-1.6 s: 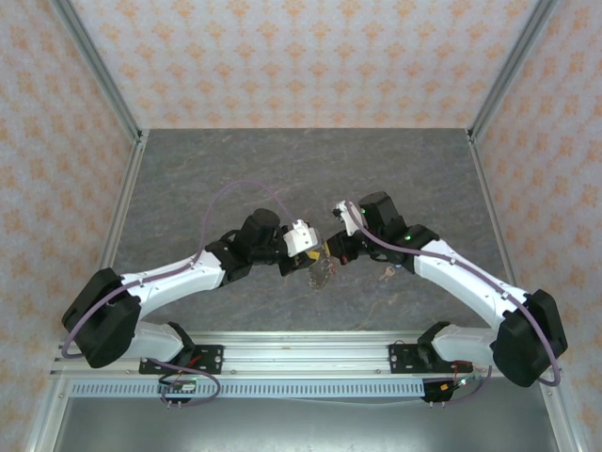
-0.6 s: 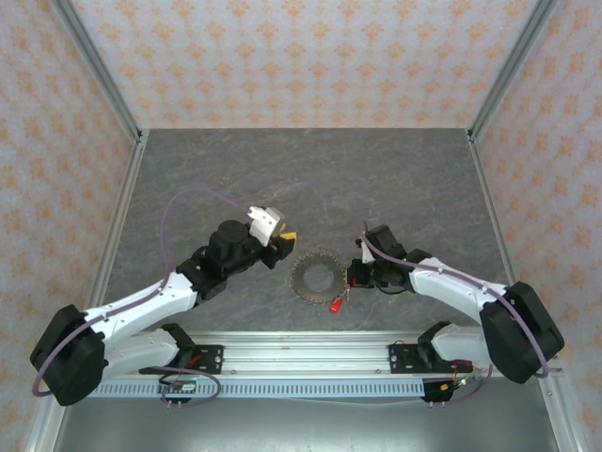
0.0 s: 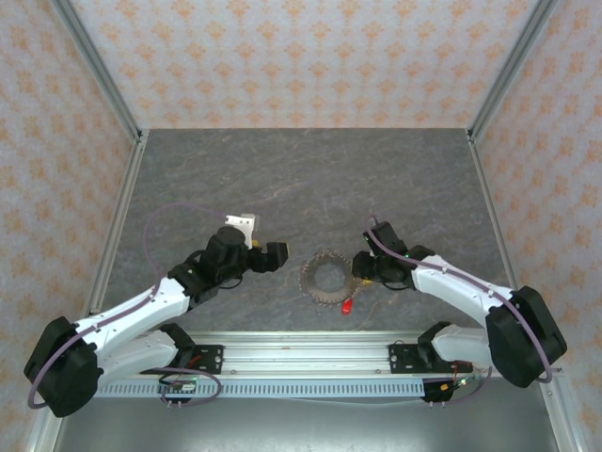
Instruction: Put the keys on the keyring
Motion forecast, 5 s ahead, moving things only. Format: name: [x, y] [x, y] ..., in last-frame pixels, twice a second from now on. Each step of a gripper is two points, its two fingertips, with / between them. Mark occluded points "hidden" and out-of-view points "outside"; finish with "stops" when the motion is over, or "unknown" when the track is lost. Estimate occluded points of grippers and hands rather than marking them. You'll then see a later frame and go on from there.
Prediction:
perforated metal keyring disc: [328, 277] [328, 278] [327, 278] [326, 279] [324, 279] [324, 278] [321, 273] [322, 258] [323, 248] [325, 242] [328, 238]
key with red tag: [347, 305] [347, 305] [347, 305] [347, 305] [346, 305] [347, 304] [346, 297] [340, 285] [337, 278] [336, 274] [338, 268]
key with yellow tag: [363, 282] [362, 282] [361, 282] [360, 282] [359, 282] [358, 282] [354, 279] [346, 267] [344, 266] [342, 269] [342, 264]
robot's left gripper: [258, 243]/[285, 246] [279, 280]/[299, 280] [293, 282]/[309, 282] [299, 281]/[311, 280] [299, 279]/[308, 279] [298, 278]/[307, 278] [295, 272]/[308, 272] [281, 257]/[299, 251] [293, 260]/[307, 250] [306, 254]/[314, 246] [310, 243]/[312, 241]
robot's right gripper: [357, 267]/[368, 269] [350, 258]/[362, 261] [348, 263]/[355, 265] [344, 270]/[350, 272] [344, 269]/[347, 270] [341, 267]/[346, 269] [343, 264]/[343, 264] [346, 254]/[346, 254] [347, 247]/[347, 247] [349, 243]/[349, 243] [352, 240]/[352, 240]

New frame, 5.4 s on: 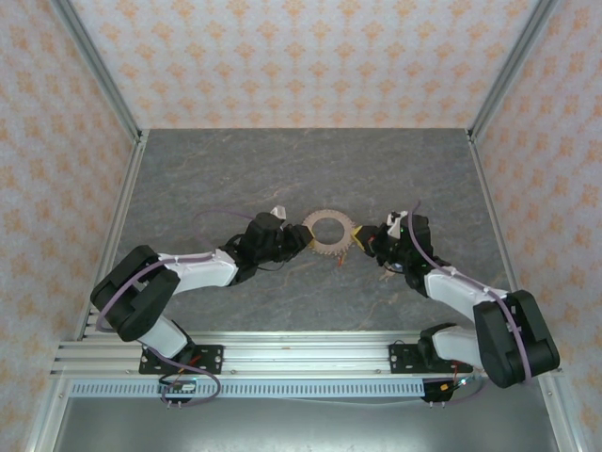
perforated metal keyring disc: [328, 232] [330, 221] [324, 206] [319, 194] [319, 194] [321, 196] [322, 199] [322, 200] [321, 203] stops
key with red tag: [340, 261] [344, 253] [335, 244] [327, 239] [325, 240] [325, 242] [325, 242] [322, 242] [321, 244] [322, 252] [321, 252]
key with yellow tag: [343, 256] [347, 251] [341, 242] [336, 236] [333, 236] [332, 238] [331, 242] [330, 244] [329, 246] stops
robot's left gripper: [310, 238]/[314, 235] [314, 223]/[315, 222] [302, 204]/[303, 203] [296, 193]/[297, 193] [299, 190]/[300, 190] [299, 193]/[300, 194] [299, 194]/[300, 194] [298, 195]/[299, 195] stops
robot's right gripper: [353, 233]/[353, 234] [353, 227]/[356, 233] [369, 220]/[374, 222] [351, 228]/[354, 225] [343, 229]/[346, 225] [341, 230]/[344, 227] [343, 235]/[346, 231] [342, 237]/[344, 233] stops

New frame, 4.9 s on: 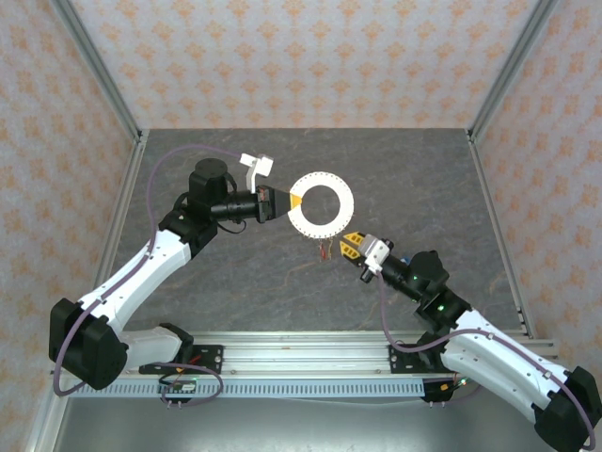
robot's right gripper: [342, 241]/[345, 237] [346, 238]/[350, 233] [344, 242]/[346, 238] [342, 239]/[344, 235] [341, 240]/[344, 237] [340, 242]/[343, 238] [341, 240]/[345, 234] [343, 237]/[348, 231] [342, 235]/[345, 231] [343, 231]/[344, 230] [346, 229]/[346, 229]

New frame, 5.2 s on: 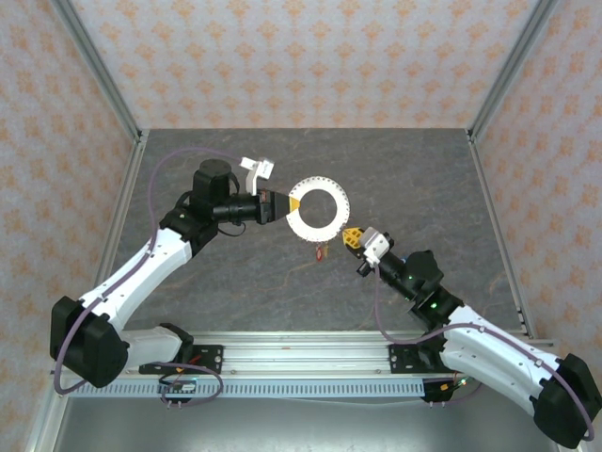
perforated metal keyring disc: [318, 209] [318, 211] [317, 217] [316, 219] [323, 247] [325, 257] [321, 261] [315, 264] stops
key with red tag: [319, 253] [319, 254] [318, 259] [319, 253] [322, 255] [326, 278] [317, 296] [306, 296] [309, 297] [313, 297] [315, 298]
key with yellow tag: [325, 250] [325, 250] [325, 257] [328, 256] [326, 261] [326, 269] [318, 278] [313, 282] [317, 282] stops
robot's left gripper: [296, 202]/[297, 203] [296, 204]/[297, 204] [295, 211]/[297, 211] [293, 217]/[299, 216] [284, 231]/[293, 229] [269, 234]/[280, 233] [266, 223]/[276, 226] [294, 243]/[298, 253] [300, 246]/[303, 258] [304, 248]/[307, 258] [309, 256]/[310, 265]
robot's right gripper: [345, 231]/[345, 231] [345, 232]/[345, 232] [345, 237]/[345, 237] [343, 236]/[343, 236] [340, 242]/[340, 242] [334, 248]/[334, 248] [322, 256]/[322, 256] [318, 260]/[318, 260] [319, 259]/[319, 259] [315, 257]/[315, 257] [319, 262]/[319, 262]

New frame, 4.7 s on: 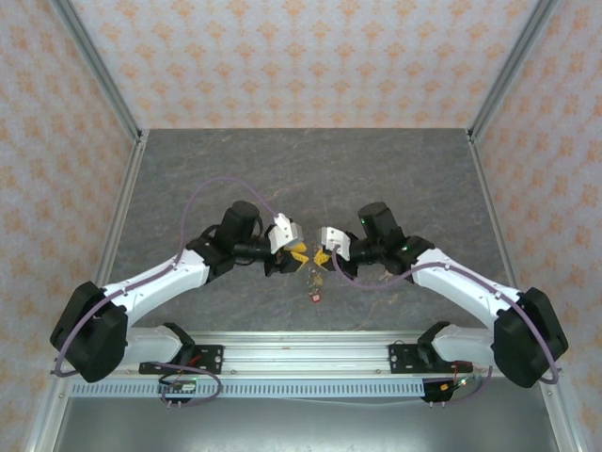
robot's left gripper: [306, 250]/[308, 260] [310, 257]/[311, 266] [314, 257]/[314, 262] [314, 261]/[314, 261] [315, 261]/[315, 261] [315, 259]/[315, 263] [315, 259]/[315, 263] [315, 260]/[315, 260] [313, 257]/[313, 257] stops
robot's right gripper: [316, 260]/[316, 260] [319, 261]/[319, 261] [318, 260]/[318, 260] [318, 260]/[318, 260] [321, 261]/[322, 257] [321, 259]/[321, 259] [320, 259]/[320, 259] [321, 258]/[324, 251] [374, 215]/[383, 215] [398, 253]/[408, 258] [397, 263]/[406, 269]

